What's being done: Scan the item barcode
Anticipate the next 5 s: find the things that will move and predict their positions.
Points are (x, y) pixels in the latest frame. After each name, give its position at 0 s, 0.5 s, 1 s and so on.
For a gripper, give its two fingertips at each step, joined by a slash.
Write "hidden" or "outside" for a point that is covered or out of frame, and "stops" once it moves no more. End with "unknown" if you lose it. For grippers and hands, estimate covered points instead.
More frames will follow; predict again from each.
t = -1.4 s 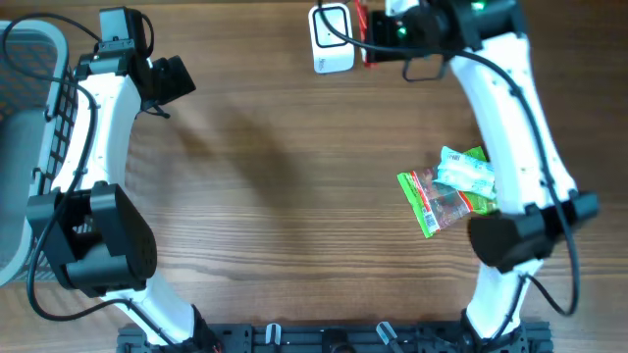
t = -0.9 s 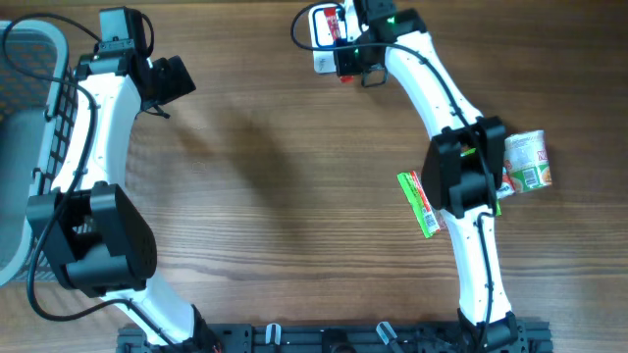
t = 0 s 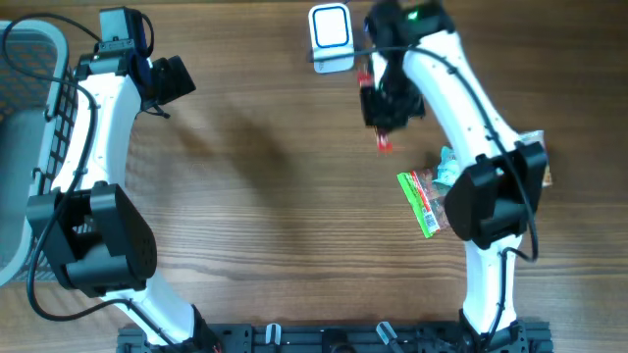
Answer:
red stick sachet: (375, 112) (375, 143) (376, 169) stops
robot's left gripper: (140, 104)/(184, 84) (140, 104)/(184, 84) (140, 104)/(184, 84) (140, 104)/(184, 84) (140, 104)/(184, 84) (140, 104)/(184, 84) (140, 104)/(184, 84) (140, 104)/(184, 84) (140, 104)/(184, 84) (134, 65)/(189, 46) outside/(77, 170)
robot's right gripper: (379, 129)/(380, 129) (374, 169)/(399, 167) (350, 82)/(396, 79) (358, 37)/(410, 33) (526, 98)/(611, 88) (542, 174)/(625, 172) (475, 174)/(539, 165) (446, 183)/(498, 177) stops

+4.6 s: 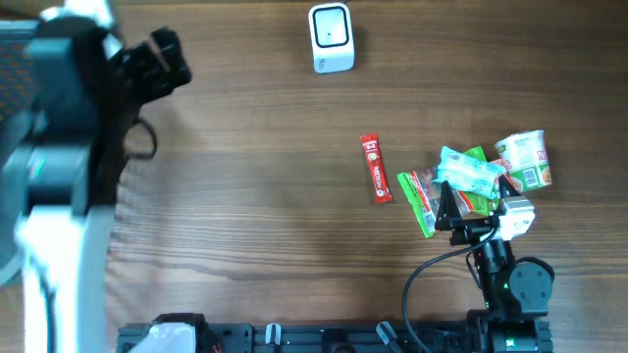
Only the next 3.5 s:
robot's left gripper: (112, 59)/(173, 38) outside/(75, 235) (66, 236)/(138, 236) (145, 169)/(201, 177) (170, 188)/(218, 185) stops

